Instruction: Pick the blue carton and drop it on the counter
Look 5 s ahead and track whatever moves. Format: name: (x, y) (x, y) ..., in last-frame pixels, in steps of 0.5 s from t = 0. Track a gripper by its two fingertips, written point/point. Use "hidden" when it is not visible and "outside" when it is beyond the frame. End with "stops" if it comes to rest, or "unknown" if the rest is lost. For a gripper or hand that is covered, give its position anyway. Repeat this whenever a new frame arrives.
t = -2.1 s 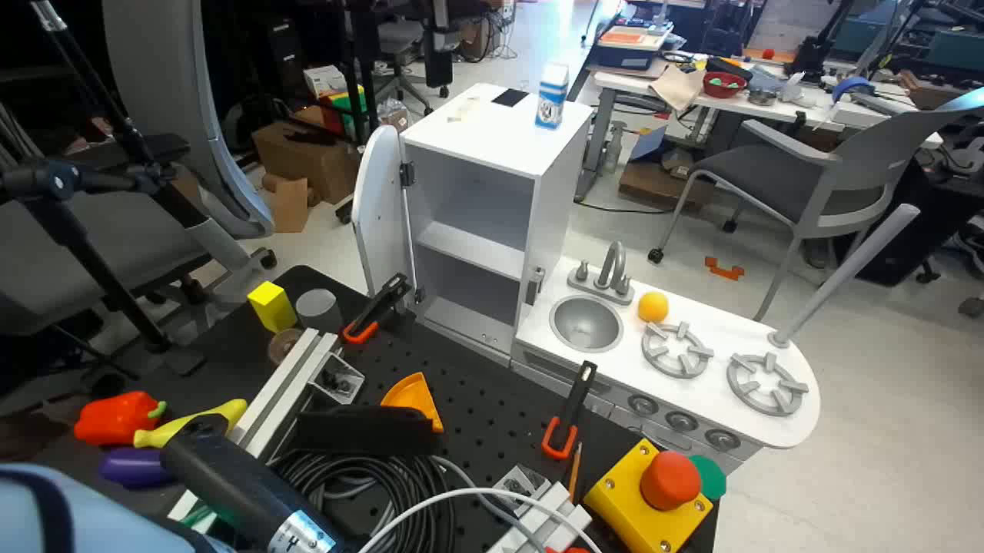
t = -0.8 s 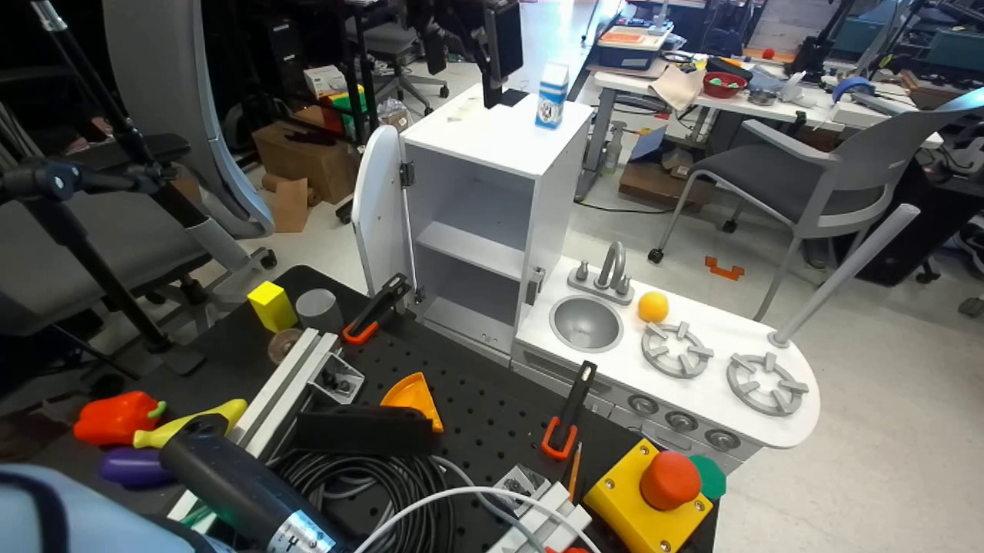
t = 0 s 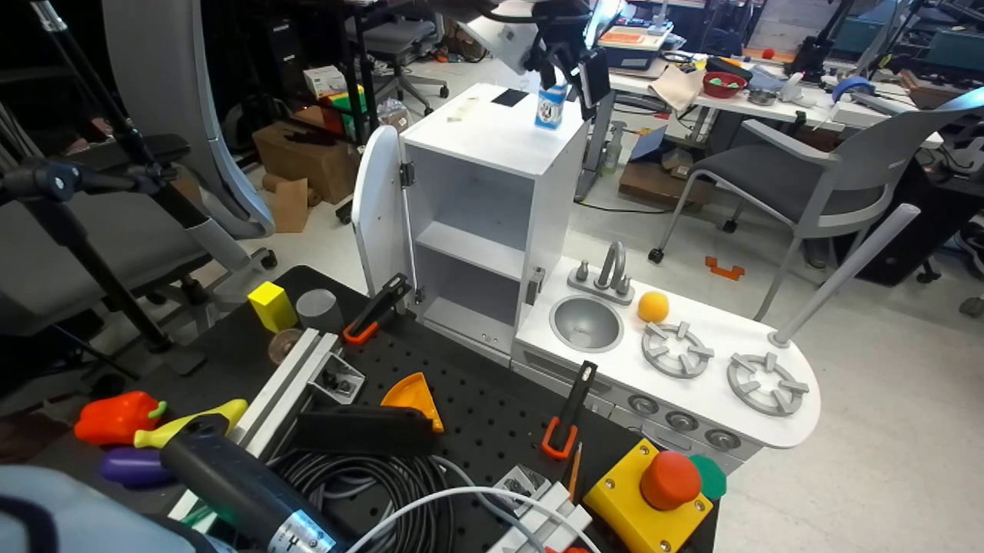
blue and white milk carton: (552, 95) (552, 95) (552, 95) (552, 95) (554, 96) (565, 89) (630, 105) (680, 172) (703, 244) (724, 287) (745, 316)
gripper: (586, 113)/(550, 86) (521, 119)/(489, 92) (547, 102)/(513, 79) (568, 109)/(536, 88) (568, 111)/(549, 99) (573, 102)/(559, 92) (633, 103)/(621, 90) (681, 191)/(677, 174) (692, 261)/(694, 247) (723, 316)/(731, 305) (737, 328)/(754, 320)

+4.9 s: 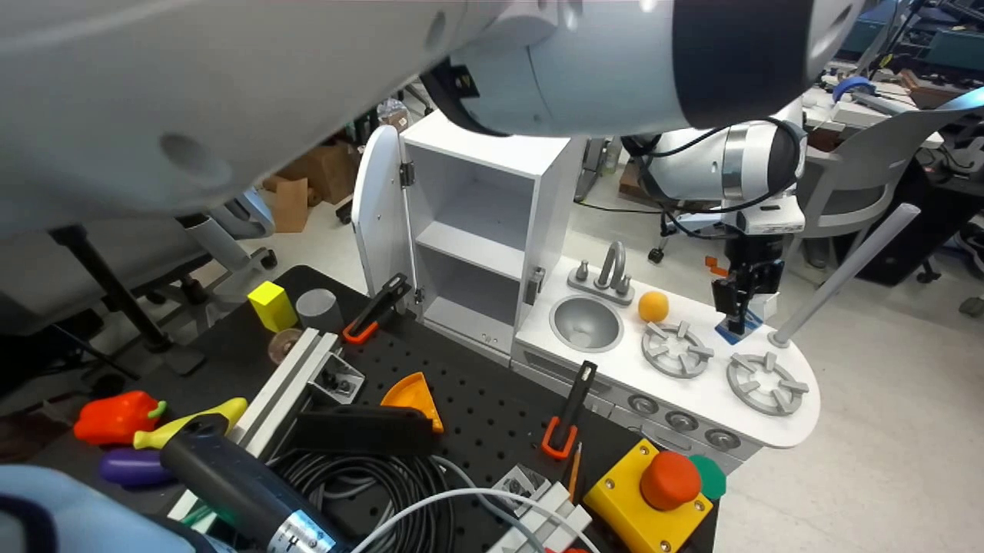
blue and white milk carton: (744, 316) (754, 314) (713, 316) (689, 295) (680, 292) (675, 291) (663, 309) (604, 348) stops
gripper: (734, 328)/(750, 320) (741, 323)/(762, 315) (700, 330)/(720, 325) (668, 303)/(687, 299) (664, 306)/(683, 303) (659, 303)/(678, 301) (658, 296)/(680, 293) (651, 292)/(690, 286) stops

